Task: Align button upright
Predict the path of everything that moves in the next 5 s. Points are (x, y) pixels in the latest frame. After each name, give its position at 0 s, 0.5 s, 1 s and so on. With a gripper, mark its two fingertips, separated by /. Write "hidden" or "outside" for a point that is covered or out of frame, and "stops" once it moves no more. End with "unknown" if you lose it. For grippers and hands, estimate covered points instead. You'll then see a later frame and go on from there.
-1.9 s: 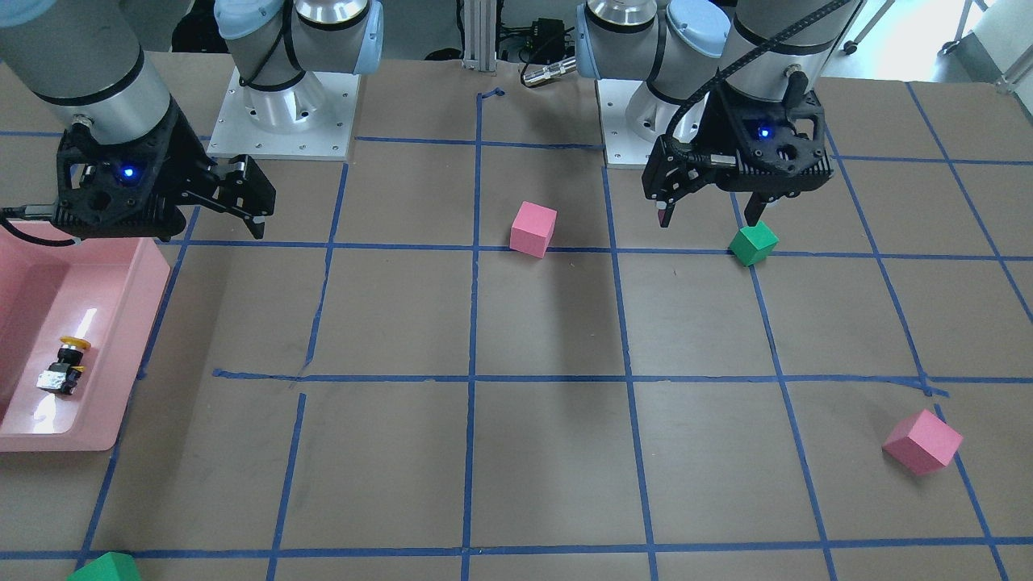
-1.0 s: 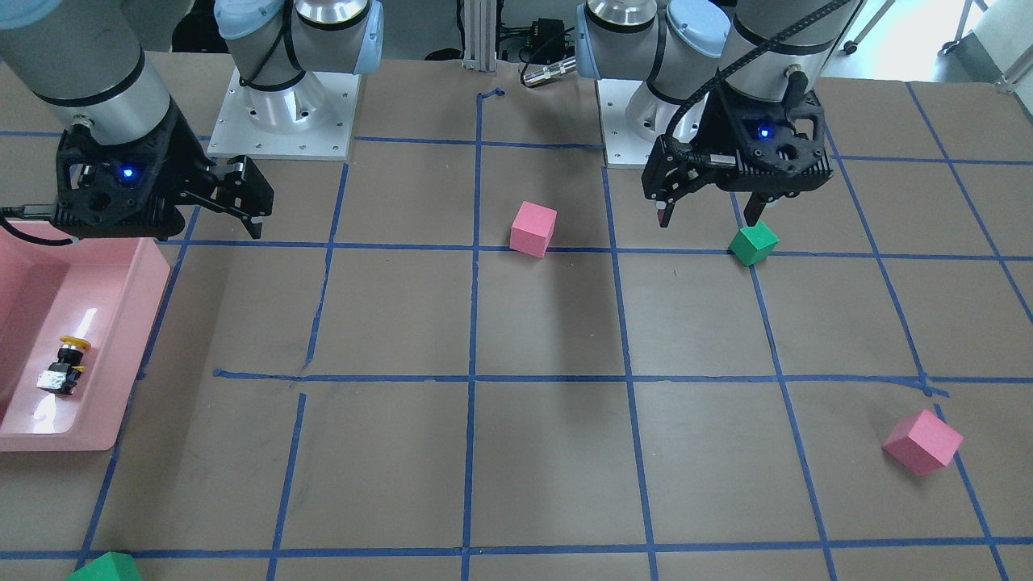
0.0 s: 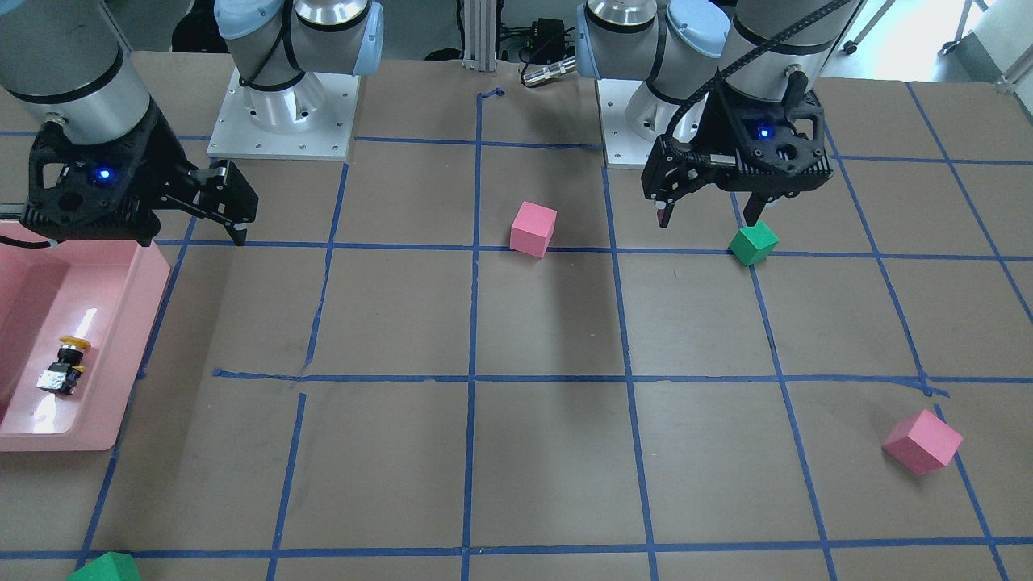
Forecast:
yellow-capped black push button: (65, 366) (65, 366) (65, 366) (65, 366) (65, 366) (65, 366) (58, 368) (44, 371) (33, 371) (29, 363) (112, 372)
robot's right gripper: (249, 242)/(163, 242) (176, 256)/(91, 251) (60, 287)/outside (47, 332)/outside (77, 347)/(11, 346) (91, 345)/(28, 344) (103, 347)/(42, 346) (92, 349)/(59, 348) (52, 354)/(23, 352) (21, 333)/outside (143, 343)/(108, 340)

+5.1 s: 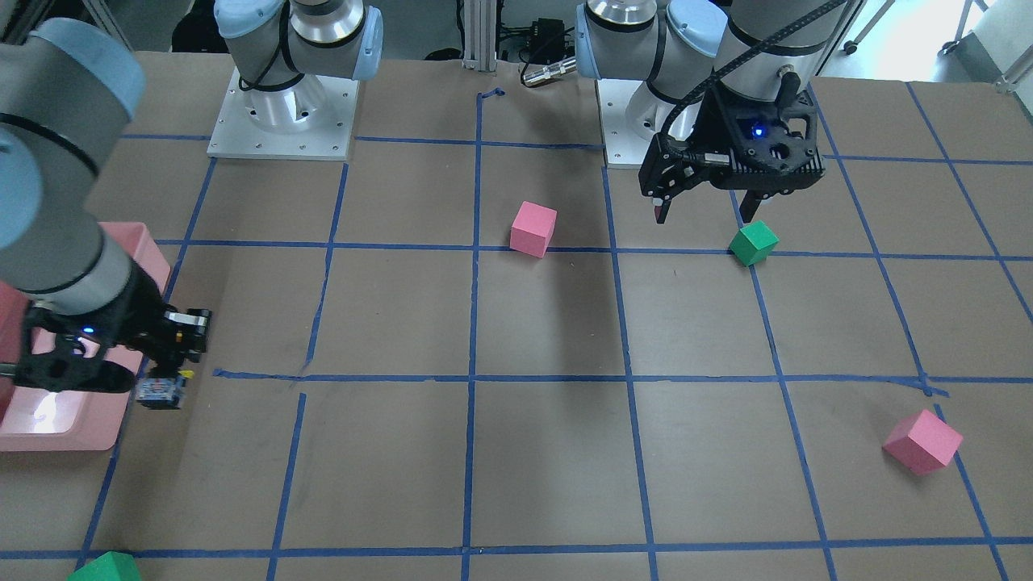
yellow-capped black push button: (163, 381) hidden hidden hidden (491, 428) stops
robot's left gripper: (739, 217)/(661, 221) (739, 217)/(661, 221) (739, 218)/(661, 222) (739, 217)/(661, 221) (739, 217)/(661, 222) (739, 218)/(661, 222) (739, 218)/(661, 222) (736, 232)/(659, 236) (707, 287)/(635, 293) (616, 330)/(549, 336) (562, 353)/(499, 359)
robot's right gripper: (191, 352)/(157, 350) (386, 403)/(356, 404) (475, 411)/(447, 412) (493, 411)/(466, 412) (500, 408)/(474, 409) (508, 407)/(463, 409) (483, 389)/(416, 388) (401, 336)/(329, 327) (350, 286)/(273, 280) (337, 269)/(259, 268) (321, 273)/(243, 271)

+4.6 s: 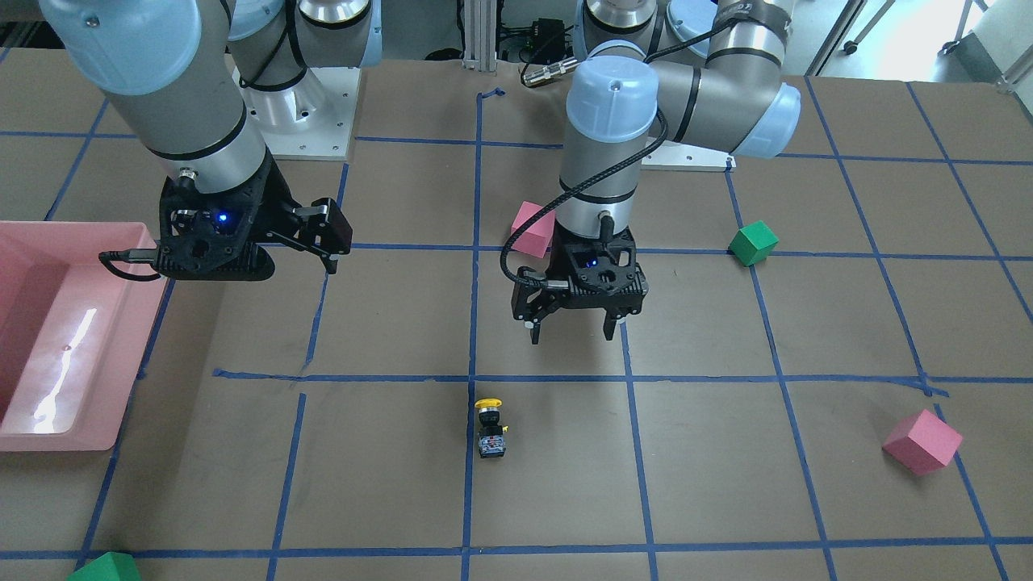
yellow-capped black push button: (491, 428) (491, 428) (491, 428) (491, 428) (491, 428) (491, 428) (493, 424) (497, 419) (500, 415) (486, 391) (472, 367)
robot's left gripper: (608, 333)/(542, 340) (558, 354)/(496, 360) (538, 382)/(483, 387) (523, 397)/(472, 400) (513, 410)/(462, 410) (510, 411)/(464, 410) (503, 408)/(477, 408) (502, 409)/(476, 408) (513, 398)/(485, 399) (500, 343)/(473, 348) (471, 315)/(449, 327)
robot's right gripper: (335, 269)/(256, 268) (319, 273)/(240, 271) (276, 268)/(190, 261) (269, 266)/(182, 260) (268, 266)/(182, 260) (266, 266)/(179, 260) (260, 266)/(173, 259) (262, 265)/(174, 258) (290, 264)/(206, 261) stops

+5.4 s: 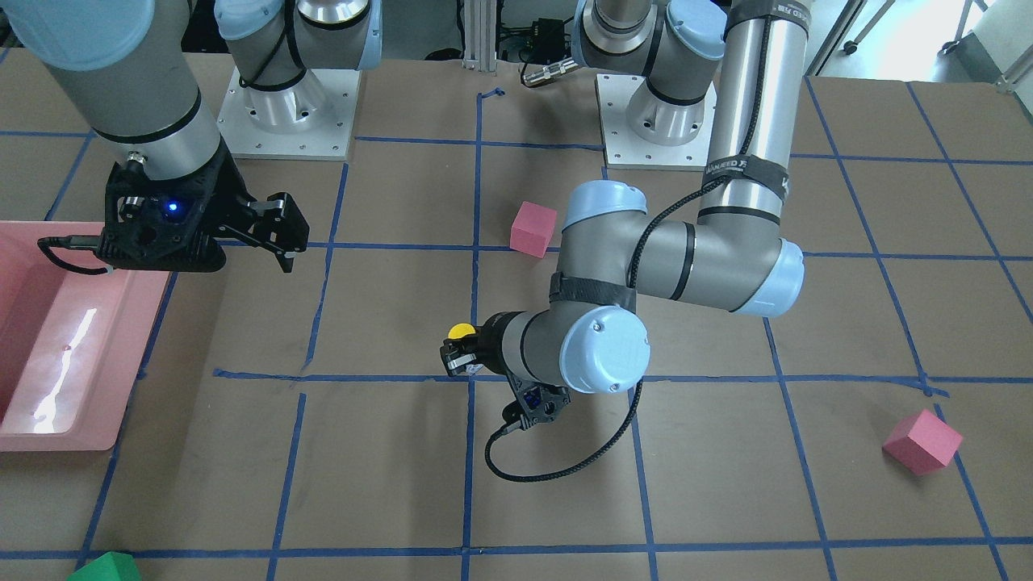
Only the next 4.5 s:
robot's left gripper: (473, 330)/(451, 342) (477, 342)/(456, 354) (479, 345)/(459, 357) (480, 345)/(459, 357) (491, 338)/(450, 361) (552, 334)/(498, 357) (676, 294)/(609, 302) (727, 239)/(648, 240) stops
robot's right gripper: (292, 268)/(209, 265) (280, 269)/(195, 265) (264, 268)/(176, 260) (292, 277)/(208, 274) (296, 275)/(214, 270) (299, 267)/(218, 262) stops

